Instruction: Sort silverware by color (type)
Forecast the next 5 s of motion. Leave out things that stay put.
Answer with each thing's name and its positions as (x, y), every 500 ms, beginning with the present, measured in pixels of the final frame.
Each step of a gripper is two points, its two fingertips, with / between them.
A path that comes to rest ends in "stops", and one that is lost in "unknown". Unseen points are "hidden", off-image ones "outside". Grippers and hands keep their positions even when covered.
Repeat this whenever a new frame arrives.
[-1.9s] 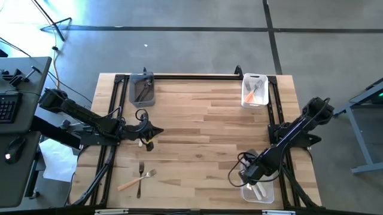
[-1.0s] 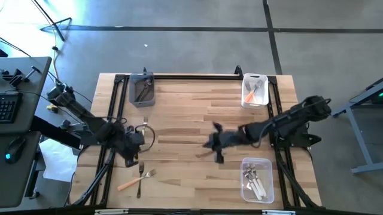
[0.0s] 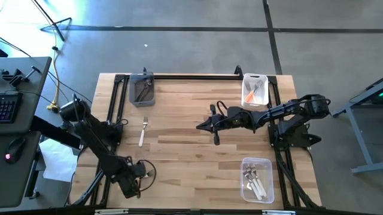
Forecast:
orange-handled fork: (137, 180) (136, 180) (139, 172) (153, 155) (172, 136) (190, 118) (199, 117) (199, 117) (199, 117) (199, 117) (205, 121)
robot's left gripper: (134, 177)/(135, 183) (133, 179)/(134, 184) (127, 177)/(128, 178) (156, 154)/(157, 154) (177, 123)/(178, 123) (192, 116)/(192, 116) (194, 117)/(197, 118) (189, 117)/(191, 120) (181, 121)/(182, 122) (169, 121)/(170, 121) (168, 120)/(168, 120)
robot's right gripper: (196, 127)/(196, 127) (196, 127)/(196, 127) (196, 127)/(196, 127) (196, 127)/(196, 127) (196, 127)/(196, 127) (196, 126)/(196, 126) (196, 128)/(196, 128) (199, 126)/(199, 126) (195, 122)/(196, 121) (192, 125)/(192, 125) (214, 126)/(214, 126)

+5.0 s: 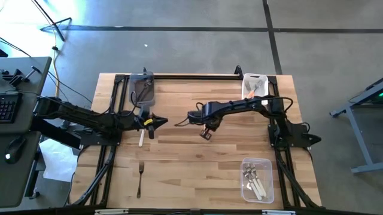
orange-handled fork: (205, 121) (206, 121) (206, 121) (216, 109) (234, 93) (250, 90) (253, 90) hidden hidden (254, 88) (254, 88)
robot's left gripper: (168, 120)/(168, 120) (168, 119)/(168, 119) (168, 119)/(168, 119) (168, 119)/(168, 120) (168, 119)/(168, 120) (168, 121)/(168, 121) (168, 120)/(168, 121) (168, 120)/(168, 121) (167, 122)/(167, 123) (146, 128)/(146, 128) (139, 129)/(143, 132)
robot's right gripper: (214, 126)/(214, 126) (206, 114)/(209, 113) (204, 117)/(206, 115) (208, 114)/(208, 113) (238, 92)/(238, 92) (252, 88)/(252, 88) (251, 87)/(251, 87) (251, 88)/(256, 86) (235, 89)/(236, 89) (223, 101)/(223, 100) (223, 104)/(223, 104)

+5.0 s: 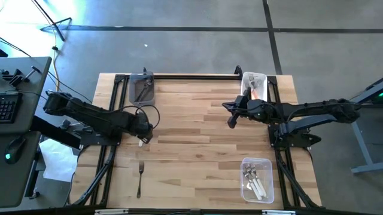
white-handled fork: (143, 131) (144, 133) (157, 134) (187, 139) (204, 146) (205, 147) (207, 147) (208, 147) (209, 147) (209, 148) hidden
robot's left gripper: (139, 129)/(143, 132) (141, 131)/(144, 133) (154, 135)/(155, 136) (190, 137)/(190, 138) (205, 148)/(205, 148) (205, 147)/(205, 148) (203, 146)/(204, 150) (189, 150)/(189, 150) (181, 140)/(181, 140) (176, 135)/(176, 135) (175, 134)/(175, 134)
robot's right gripper: (223, 104)/(223, 104) (222, 103)/(222, 103) (222, 105)/(222, 105) (223, 110)/(223, 110) (226, 109)/(226, 109) (226, 109)/(226, 109) (222, 123)/(222, 123) (218, 146)/(218, 146) (216, 132)/(216, 132) (210, 133)/(210, 133) (206, 150)/(206, 144)

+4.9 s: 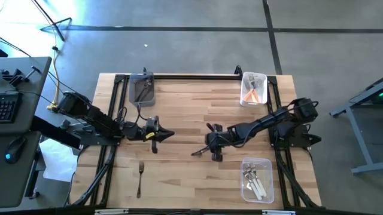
white-handled fork: hidden hidden hidden hidden (212, 150) (212, 150) (212, 150) hidden (258, 179) stops
robot's right gripper: (206, 148)/(207, 143) (206, 151)/(205, 146) (207, 150)/(207, 146) (207, 150)/(207, 150) (209, 151)/(209, 150) (210, 152)/(210, 146) (210, 152)/(210, 151) (224, 155)/(225, 155) (249, 174)/(249, 174) (256, 174)/(257, 174) (257, 176)/(262, 174)

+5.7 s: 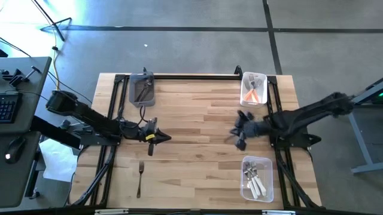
black fork: (140, 180) (140, 180) (140, 180) (140, 180) (140, 180) (140, 180) (140, 180) (140, 180) (139, 179) (133, 175) (130, 172)
robot's left gripper: (172, 139)/(172, 139) (164, 137)/(164, 137) (143, 151)/(143, 151) (134, 168)/(134, 168) (137, 179)/(142, 180) (135, 178)/(143, 180) (136, 178)/(144, 180) (136, 176)/(143, 178) (137, 174)/(140, 176) (133, 172)/(133, 172) (133, 171)/(134, 172)
robot's right gripper: (233, 132)/(233, 132) (212, 114)/(212, 114) (209, 105)/(209, 105) (209, 104)/(209, 104) stops

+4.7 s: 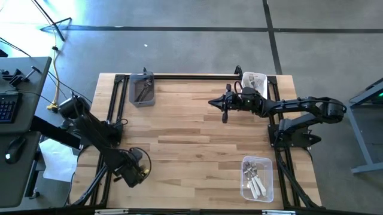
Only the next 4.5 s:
black fork: (130, 172) (130, 172) (130, 172) (133, 167) (142, 149) (144, 111) (144, 88) stops
robot's left gripper: (133, 171)/(133, 171) (133, 170)/(135, 173) (129, 172)/(131, 175) (133, 167)/(133, 168) (142, 149)/(142, 149) (143, 113)/(143, 113) (144, 81)/(144, 81) (143, 85)/(143, 85) (143, 90)/(143, 90) (142, 86)/(144, 87)

